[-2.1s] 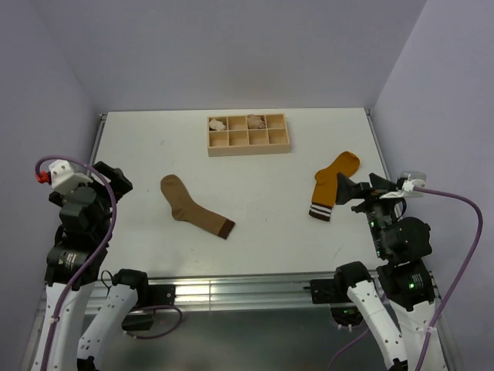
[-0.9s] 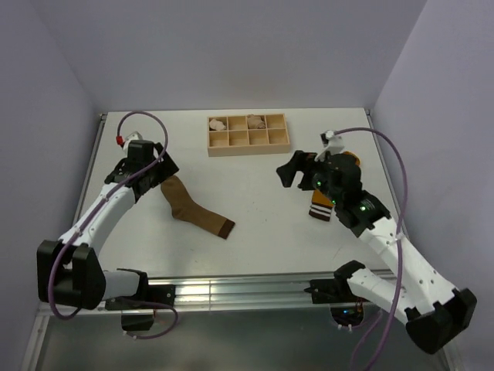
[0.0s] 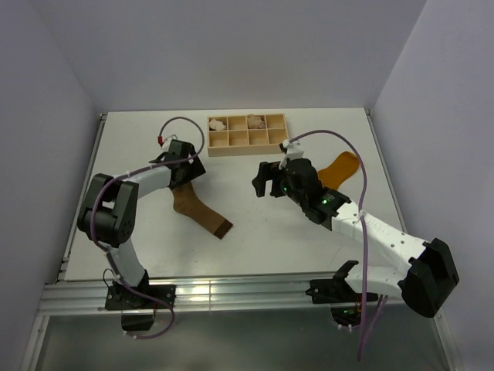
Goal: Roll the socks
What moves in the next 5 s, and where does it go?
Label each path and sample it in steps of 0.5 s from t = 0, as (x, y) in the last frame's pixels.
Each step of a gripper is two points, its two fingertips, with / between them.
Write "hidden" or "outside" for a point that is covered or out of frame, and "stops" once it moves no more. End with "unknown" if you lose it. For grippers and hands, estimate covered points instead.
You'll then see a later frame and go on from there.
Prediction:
brown sock with dark cuff: (197, 207) (205, 203) stops
robot's left gripper: (180, 183)/(200, 173) (205, 175)/(227, 174) (167, 161)/(195, 157) (131, 185)/(160, 176) (114, 187)/(142, 173) stops
robot's right gripper: (254, 181)/(276, 177) (254, 190)/(275, 183) (240, 211)/(251, 200) (220, 240)/(224, 229) (219, 250)/(222, 240) (217, 246)/(218, 238) (217, 247)/(220, 237) (218, 246)/(220, 237) (218, 240)/(220, 233) (218, 236)/(221, 226) (217, 238)/(220, 225)

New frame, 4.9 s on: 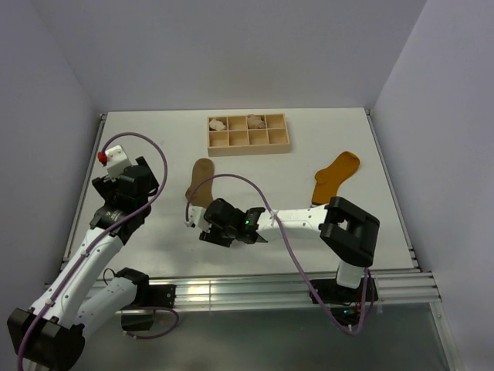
robot's left gripper: (113, 189)/(141, 175) (114, 189)/(142, 175) (123, 186)/(151, 175) (134, 184)/(161, 177) (152, 188)/(177, 185) (170, 199)/(192, 199) (190, 211)/(210, 210) (198, 229)/(215, 230) (202, 225)/(218, 228) (207, 223)/(223, 227) (217, 218)/(231, 224)
robot's right gripper: (217, 238)/(220, 225) (217, 239)/(219, 228) (216, 234)/(216, 234) (213, 224)/(213, 224) (210, 230)/(210, 230) (211, 235)/(211, 235) (212, 229)/(212, 229) (215, 227)/(215, 227) (215, 227)/(215, 227) (227, 225)/(227, 225) (232, 224)/(232, 224)

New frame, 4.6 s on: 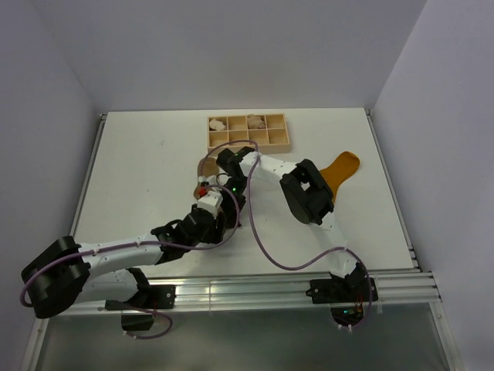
robot's left gripper: (209, 223)/(224, 228) (218, 217)/(232, 224) (219, 220)/(229, 225) (223, 223)/(227, 225) (224, 225)/(224, 225) (222, 226)/(222, 226) stops
robot's right gripper: (232, 224)/(232, 224) (232, 224)/(232, 224) (232, 224)/(232, 224) (232, 224)/(232, 224) (230, 225)/(232, 223) (235, 210)/(238, 207) (237, 216)/(241, 209) (228, 219)/(232, 207) (226, 226)/(230, 214) (228, 227)/(230, 219) (227, 222)/(227, 222)

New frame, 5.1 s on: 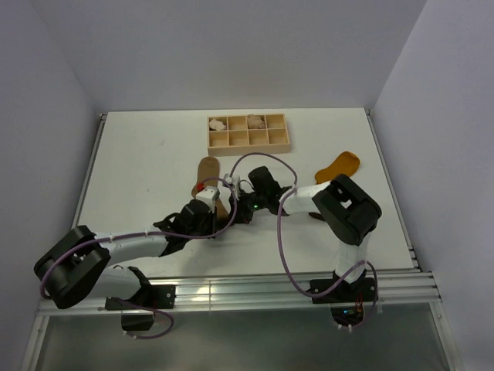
robot's left gripper: (219, 225)/(219, 225) (212, 220)/(221, 222) (215, 226)/(225, 230) (221, 222)/(232, 227) (223, 220)/(233, 226) (225, 222)/(234, 229) (227, 221)/(232, 224) (231, 222)/(231, 222) stops
robot's right gripper: (226, 222)/(226, 222) (223, 219)/(223, 219) (224, 219)/(224, 219) (229, 219)/(229, 219) (234, 217)/(234, 217) (234, 217)/(234, 217) (235, 217)/(235, 217) (236, 217)/(237, 216) (240, 208)/(244, 203) (244, 208)/(251, 202) (235, 213)/(243, 203)

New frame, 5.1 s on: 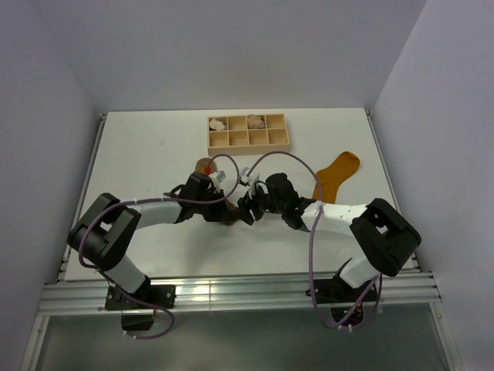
robot's left gripper: (232, 220)/(232, 220) (224, 220)/(224, 220) (223, 222)/(223, 222) (223, 223)/(223, 223) (223, 223)/(223, 223) (223, 223)/(223, 223) (215, 223)/(223, 219) (188, 214)/(203, 206) (161, 206)/(175, 196) (168, 192)/(184, 190) (216, 221)/(232, 229)
robot's right gripper: (234, 214)/(241, 203) (233, 216)/(240, 202) (232, 218)/(237, 203) (230, 225)/(234, 210) (228, 225)/(231, 210) (229, 222)/(230, 219) (228, 220)/(228, 220) (223, 220)/(223, 220) (222, 220)/(222, 220) (221, 220)/(221, 220) (225, 224)/(225, 224)

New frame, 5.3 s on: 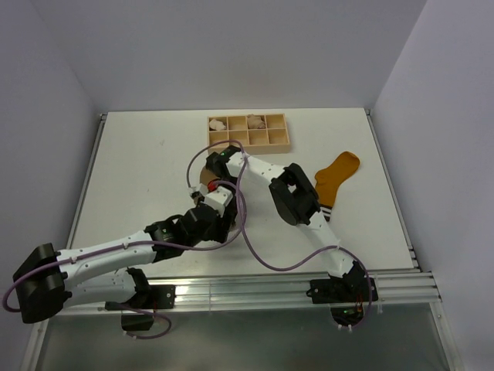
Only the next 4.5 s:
brown sock with dark cuff: (211, 196) (214, 200) (217, 201) (218, 201) (218, 201) (219, 201) (220, 202) (220, 201) (218, 200) (216, 199)
robot's left gripper: (215, 217)/(231, 225) (224, 223)/(236, 231) (230, 228)/(235, 232) (230, 230)/(235, 234) (230, 229)/(238, 234) (234, 230)/(235, 231) (234, 228)/(235, 228) (230, 226)/(231, 226) (225, 224)/(225, 224) (224, 225)/(225, 225)
robot's right gripper: (229, 228)/(229, 228) (237, 229)/(237, 229) (240, 230)/(240, 230) (240, 230)/(240, 230) (240, 230)/(240, 230) (242, 230)/(242, 229) (249, 217)/(251, 212) (250, 205)/(254, 199) (232, 221)/(236, 210) (232, 226)/(239, 206)

